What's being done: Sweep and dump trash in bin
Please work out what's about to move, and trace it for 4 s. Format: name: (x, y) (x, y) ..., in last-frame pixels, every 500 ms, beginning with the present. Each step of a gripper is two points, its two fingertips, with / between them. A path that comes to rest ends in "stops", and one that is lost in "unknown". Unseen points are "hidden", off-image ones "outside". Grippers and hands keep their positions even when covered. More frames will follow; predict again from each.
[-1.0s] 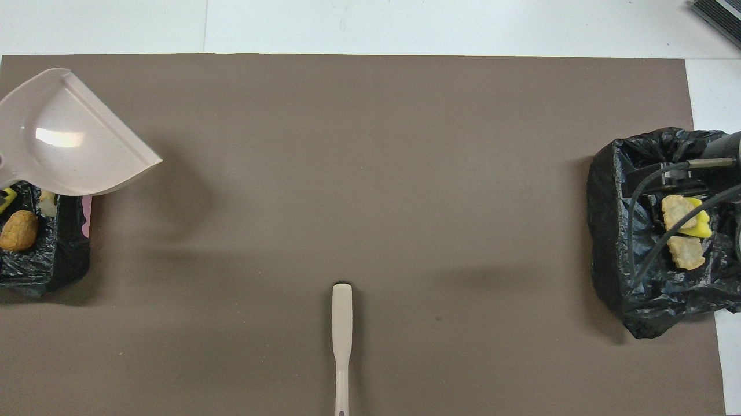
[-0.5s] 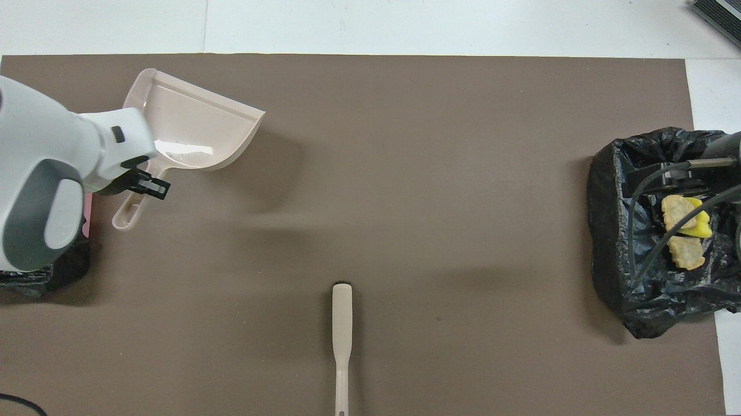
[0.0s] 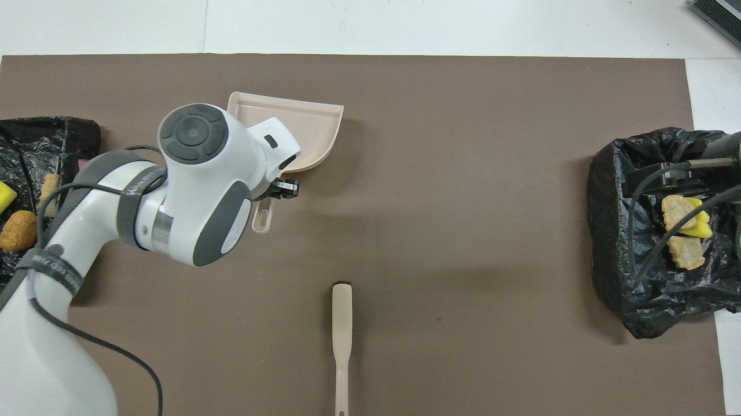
beige plastic dustpan: (284, 135) (303, 134) (316, 132) (326, 142) (327, 151) stops
robot's left gripper: (278, 192)/(263, 190) (306, 187)/(291, 186) (316, 183)/(301, 182) (330, 194)/(316, 193) (326, 201)/(312, 200) (329, 196)/(295, 195) (278, 173)/(231, 171) (184, 165)/(128, 159) (66, 169)/outside

